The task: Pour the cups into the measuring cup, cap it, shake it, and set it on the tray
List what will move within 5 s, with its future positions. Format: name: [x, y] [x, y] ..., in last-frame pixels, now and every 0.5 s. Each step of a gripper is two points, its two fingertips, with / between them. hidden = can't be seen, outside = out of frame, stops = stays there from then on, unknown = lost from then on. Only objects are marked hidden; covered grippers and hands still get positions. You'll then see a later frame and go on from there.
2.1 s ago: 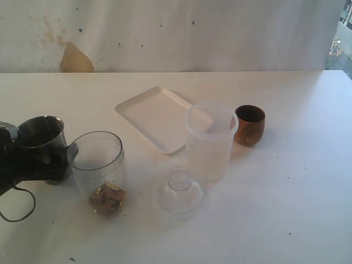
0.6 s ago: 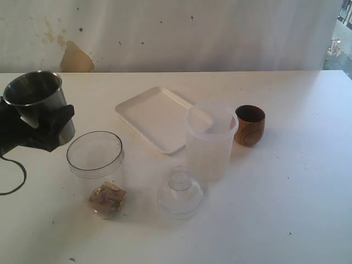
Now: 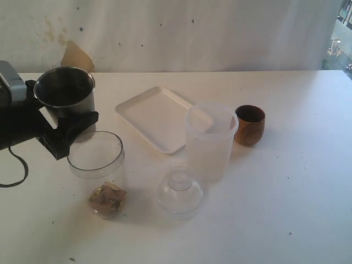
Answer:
stainless steel cup: [67, 102] [68, 98] [68, 95] [68, 93] [63, 96] [60, 100] [60, 99] [66, 104] [70, 106] [69, 103] [68, 101]
clear measuring cup: [99, 173] [104, 179] [106, 182] stops
robot's left gripper: [74, 89]/[97, 115] [76, 85]/[97, 117] [78, 71]/[100, 104] [79, 76]/[100, 107] [65, 73]/[86, 107] [72, 84]/[88, 122] [73, 83]/[89, 122] [78, 88]/[92, 127] [83, 91]/[95, 132] [81, 86]/[94, 128] [81, 85]/[94, 127]

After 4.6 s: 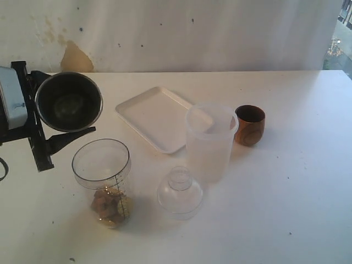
stainless steel cup: [69, 102] [68, 101] [73, 105] [74, 107] [74, 108] [73, 105] [73, 106] [74, 106] [74, 106] [61, 101] [39, 92]
robot's left gripper: [81, 85]/[94, 127] [81, 85]/[94, 127] [85, 86]/[97, 129] [86, 85]/[96, 129] [85, 81]/[94, 125] [82, 75]/[93, 118] [83, 74]/[92, 118] [82, 73]/[92, 117] [83, 73]/[91, 115] [81, 70]/[93, 114] [38, 81]/[68, 95]

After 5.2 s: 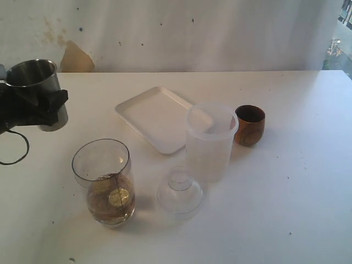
stainless steel cup: [39, 94] [52, 107] [53, 116] stops
robot's left gripper: [35, 86]/[66, 95] [47, 101]/[75, 108] [43, 101]/[77, 108] [38, 99]/[75, 106] [24, 100]/[64, 107] [6, 85]/[49, 93] outside/[33, 30] outside outside outside [64, 41]/[64, 41]

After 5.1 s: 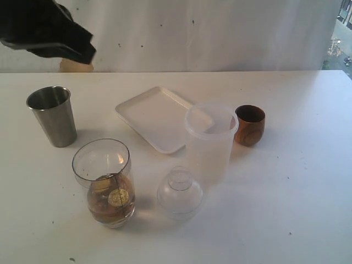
clear domed lid: [180, 194] [180, 194] [180, 194] [180, 194] [180, 194] [180, 194] [180, 194] [180, 195] [178, 200] [183, 182] [148, 142]
robot's left gripper: [89, 54]/[89, 54] [171, 125]/[175, 129] [172, 152]/[195, 179] [177, 165]/[198, 190] [174, 163]/[196, 187] [175, 166]/[197, 189] [170, 176]/[191, 200] [174, 173]/[194, 195] [170, 179]/[187, 198] [176, 162]/[194, 183] [132, 83]/[155, 106]

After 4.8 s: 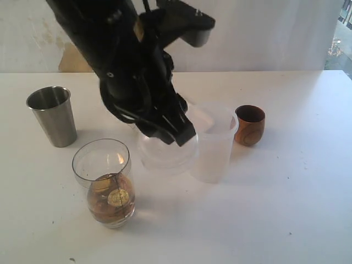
clear domed lid: [168, 144] [108, 139] [70, 141] [89, 151] [99, 151] [102, 151] [104, 151] stops
robot's left gripper: [155, 117]/[176, 140] [94, 67]/[119, 92] [49, 114]/[72, 133] [70, 129]/[92, 147] [82, 128]/[103, 145] [84, 127]/[105, 144] [87, 122]/[110, 141] [86, 115]/[114, 139] [94, 113]/[121, 137] [97, 80]/[123, 102] [93, 105]/[93, 105]

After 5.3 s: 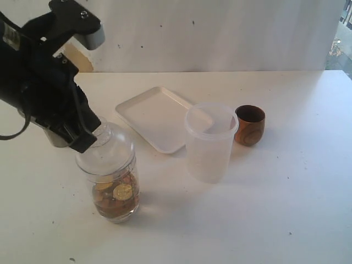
robot's left gripper: [95, 125]/[95, 125] [107, 109]/[107, 109] [108, 112]/[108, 112] [112, 117]/[112, 117] [112, 118]/[112, 118] [111, 128]/[111, 128] [112, 126]/[112, 126] [118, 109]/[118, 109] [124, 115]/[124, 115] [123, 128]/[123, 128] [134, 123]/[134, 124]

